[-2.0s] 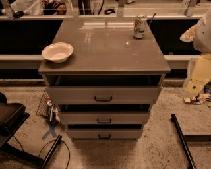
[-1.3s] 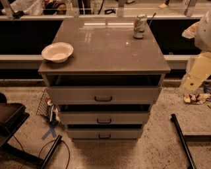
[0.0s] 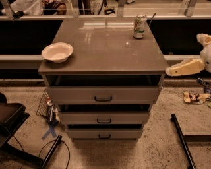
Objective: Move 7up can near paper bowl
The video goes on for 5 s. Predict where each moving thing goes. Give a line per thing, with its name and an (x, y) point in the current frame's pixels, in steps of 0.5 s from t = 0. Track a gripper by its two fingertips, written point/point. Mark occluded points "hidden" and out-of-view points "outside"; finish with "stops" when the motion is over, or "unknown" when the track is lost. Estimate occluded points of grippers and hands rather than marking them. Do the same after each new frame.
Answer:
robot gripper with yellow fingers: (167, 71)/(198, 36) (166, 63)/(203, 30) (165, 55)/(207, 24) (150, 44)/(187, 23) (140, 38)/(175, 20) (133, 34)/(166, 17) (127, 30)/(156, 15) (125, 27)/(153, 15) (128, 26)/(149, 16) (130, 25)/(145, 17) (132, 24)/(143, 18)

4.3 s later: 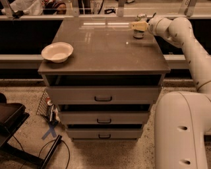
7up can: (140, 26) (140, 26) (140, 26) (140, 24) (139, 19) (140, 15) (139, 11) (122, 27) (108, 40) (100, 44) (93, 46)
robot gripper with yellow fingers: (130, 25)/(146, 17) (132, 25)/(144, 18) (133, 24)/(141, 18) (134, 22)/(139, 17) (134, 17)/(138, 13) (135, 12)/(139, 8) (133, 7)/(138, 4) (115, 25)/(120, 19) (101, 39)/(107, 31) (93, 44)/(99, 35) (85, 47)/(92, 37)

